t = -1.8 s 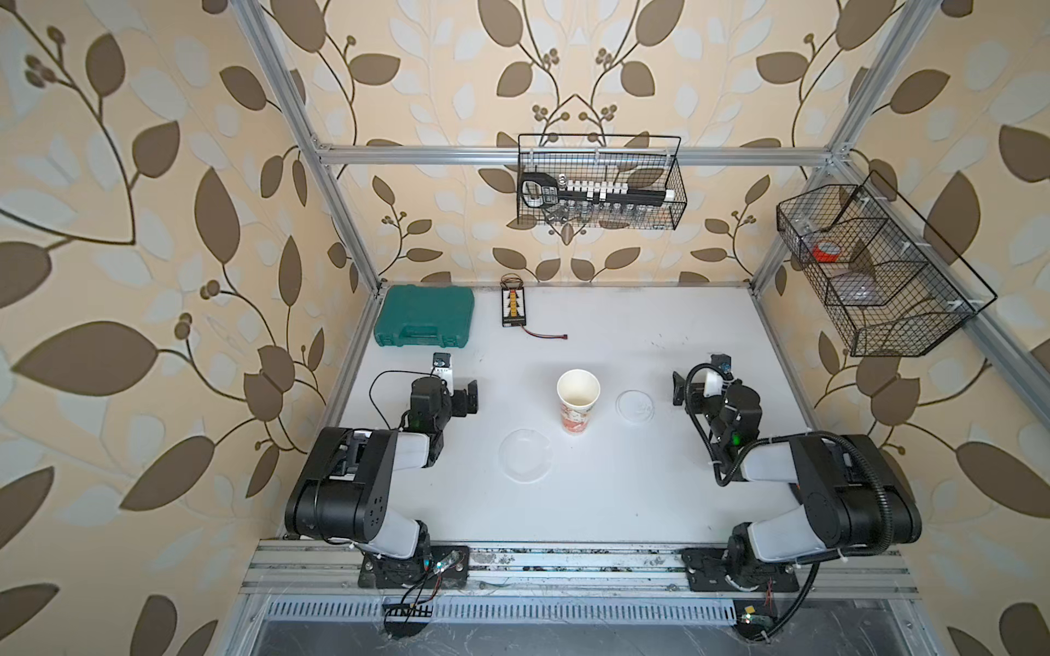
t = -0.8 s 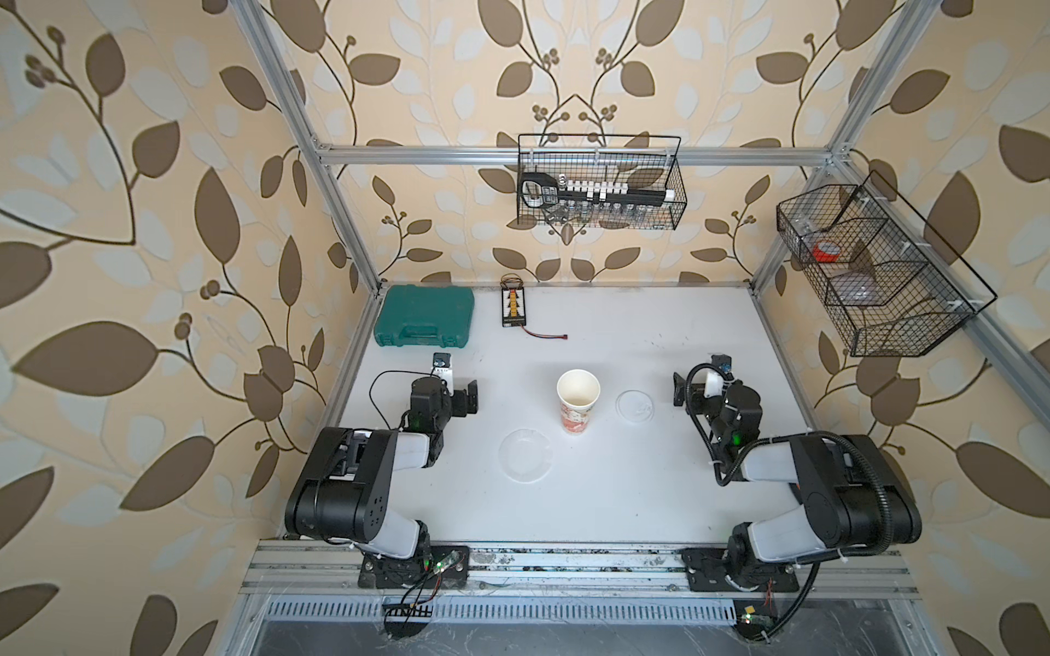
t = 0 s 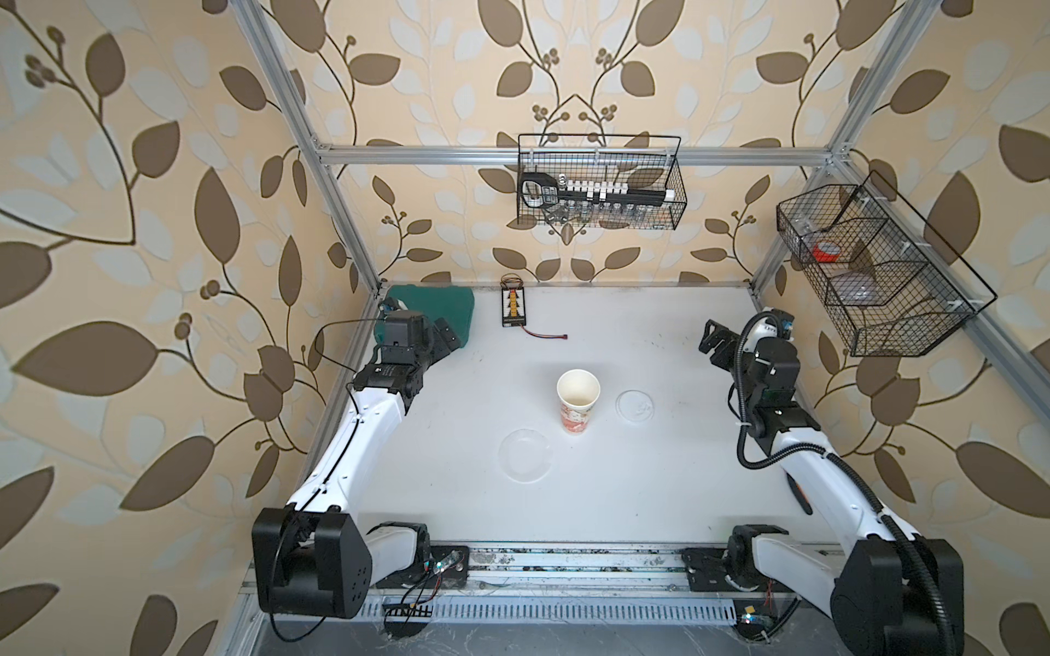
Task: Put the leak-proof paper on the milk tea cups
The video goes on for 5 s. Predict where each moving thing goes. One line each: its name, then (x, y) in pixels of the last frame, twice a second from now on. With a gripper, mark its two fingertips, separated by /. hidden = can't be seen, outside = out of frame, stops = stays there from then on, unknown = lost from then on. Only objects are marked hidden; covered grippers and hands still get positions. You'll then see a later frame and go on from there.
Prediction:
translucent round leak-proof paper: (525, 456) (525, 456) (525, 456) (529, 453) (531, 452) (531, 451) (539, 453) (550, 453) (550, 456) (530, 456) (536, 434)
robot's left gripper: (414, 348)/(450, 328) (473, 420)/(499, 403) (494, 467)/(512, 456) (505, 460)/(514, 454) (508, 456)/(508, 456) (497, 449)/(516, 440) (516, 449)/(524, 446) (526, 460)/(532, 458) (531, 460)/(531, 460) (514, 464)/(514, 464) (512, 430)/(512, 430)
robot's right gripper: (710, 323)/(747, 340) (665, 348)/(690, 365) (622, 382)/(650, 389) (624, 383)/(653, 390) (625, 383)/(654, 390) (628, 420)/(654, 427) (605, 459)/(624, 464) (595, 465)/(607, 471) (583, 466)/(592, 473) (587, 455)/(598, 461) (605, 427)/(628, 434)

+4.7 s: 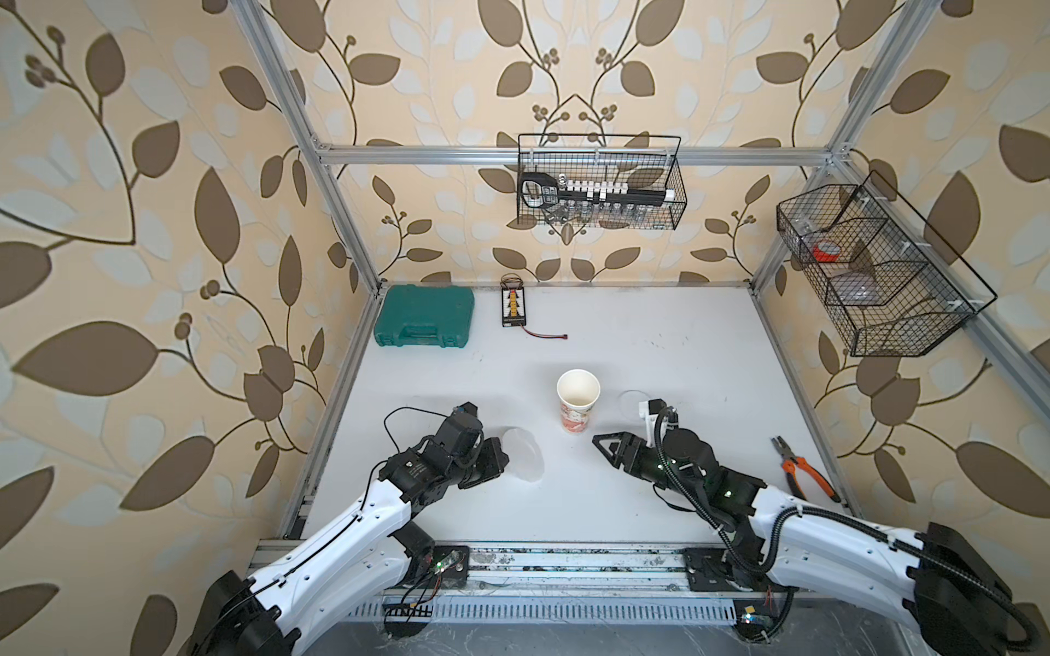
translucent round leak-proof paper: (518, 454) (547, 420) (576, 386) (597, 366) (587, 388) stops
robot's left gripper: (508, 458)/(508, 458) (518, 408)/(518, 408) (552, 360)/(552, 360) (582, 361)/(582, 361) (563, 383)/(563, 383) (555, 391)/(555, 391) (552, 394)/(552, 394) (553, 388)/(553, 388) (553, 388)/(554, 387) (542, 392)/(561, 383) (512, 362)/(540, 347)
robot's right gripper: (595, 440)/(610, 447) (611, 416)/(639, 422) (636, 389)/(666, 400) (643, 378)/(672, 390) (636, 373)/(664, 385) (634, 373)/(662, 384) (633, 372)/(660, 384) (633, 372)/(660, 384) (632, 372)/(659, 384) (633, 373)/(661, 386) (629, 389)/(666, 397)

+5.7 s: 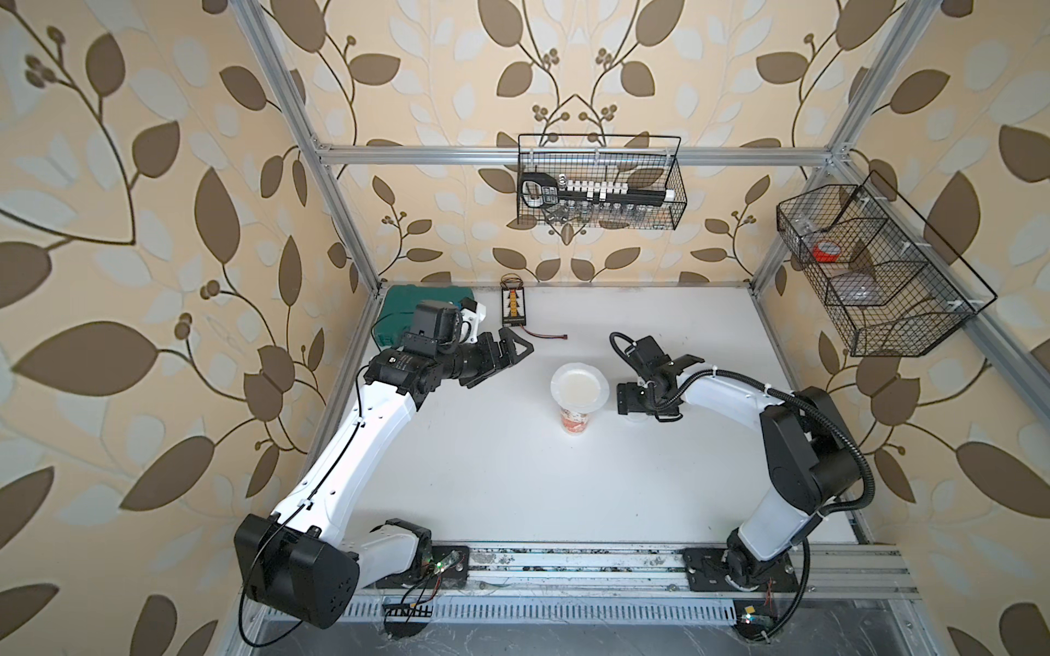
white plastic cup lid: (635, 407) (635, 407) (635, 408) (637, 407) (640, 393) (627, 370) (594, 372) (582, 382) stops
robot's right gripper: (621, 407)/(657, 408) (620, 406)/(654, 406) (620, 408)/(653, 408) (622, 408)/(650, 407) (627, 394)/(658, 393) (617, 359)/(649, 355) (580, 373)/(612, 361) (565, 387)/(596, 373) stops

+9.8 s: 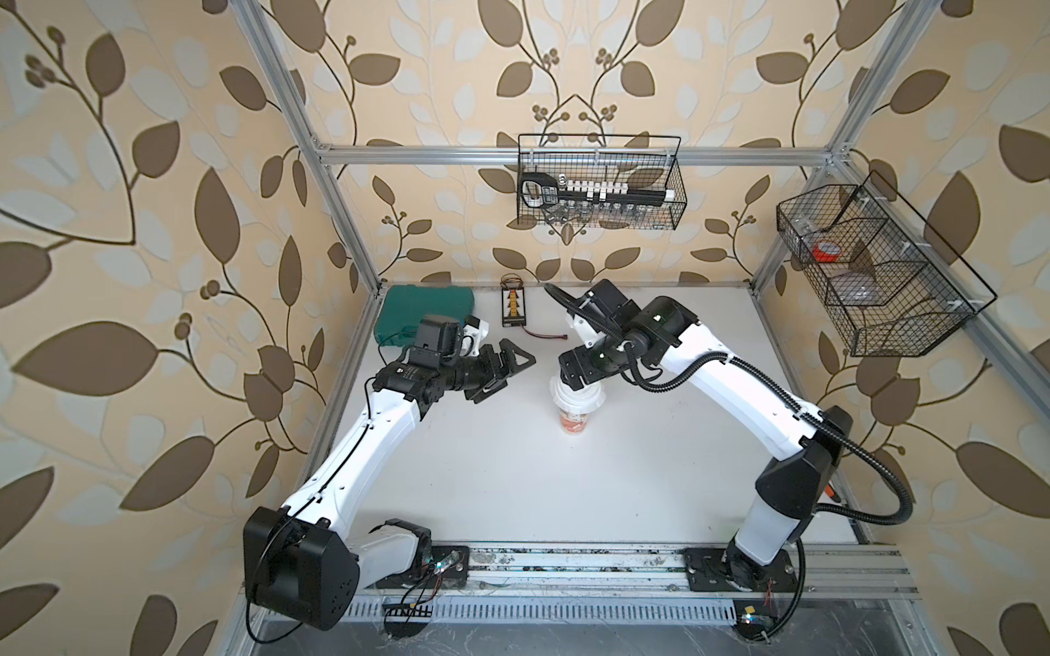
robot's left gripper: (509, 379)/(535, 361) (542, 390)/(566, 377) (547, 392)/(567, 382) (549, 395)/(570, 385) stops
robot's right gripper: (564, 378)/(600, 364) (590, 376)/(611, 375) (584, 371)/(603, 371) (582, 379)/(600, 376) (580, 386)/(597, 383) (581, 386)/(598, 383) (582, 387)/(597, 384) (581, 386)/(600, 382) (586, 378)/(607, 376) (603, 372)/(614, 375) (601, 377)/(608, 379)

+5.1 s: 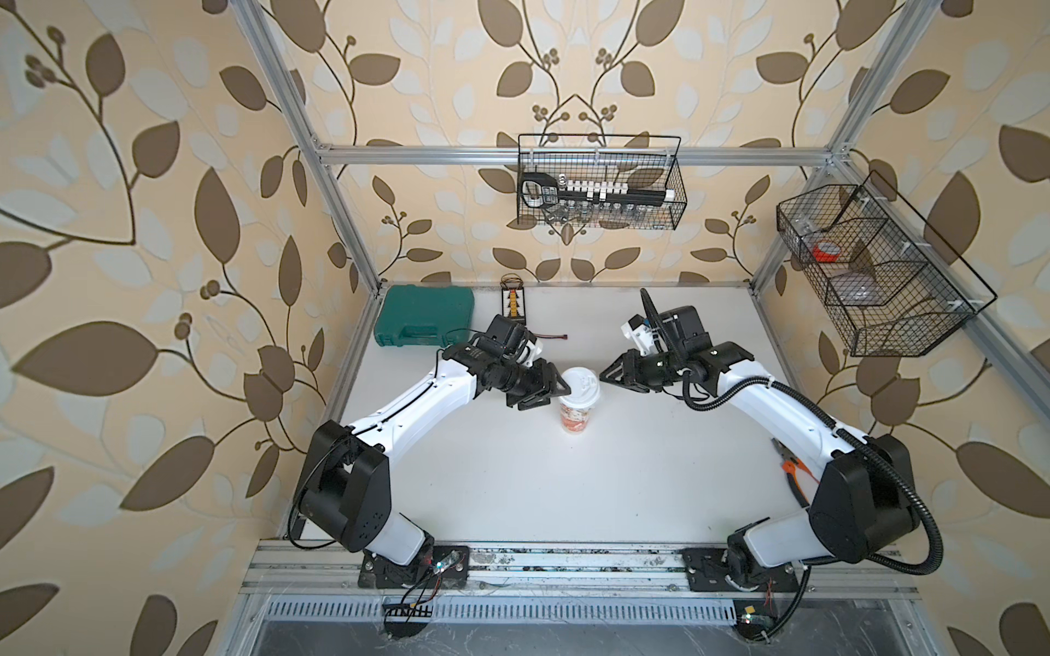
robot's left gripper: (553, 399)/(570, 391) (553, 399)/(570, 391) (554, 399)/(571, 391) (555, 399)/(572, 391) (556, 398)/(573, 391) (556, 398)/(573, 391) (556, 397)/(573, 390) (556, 397)/(573, 390) (556, 397)/(574, 390) (555, 396)/(572, 388) (550, 371)/(566, 362)

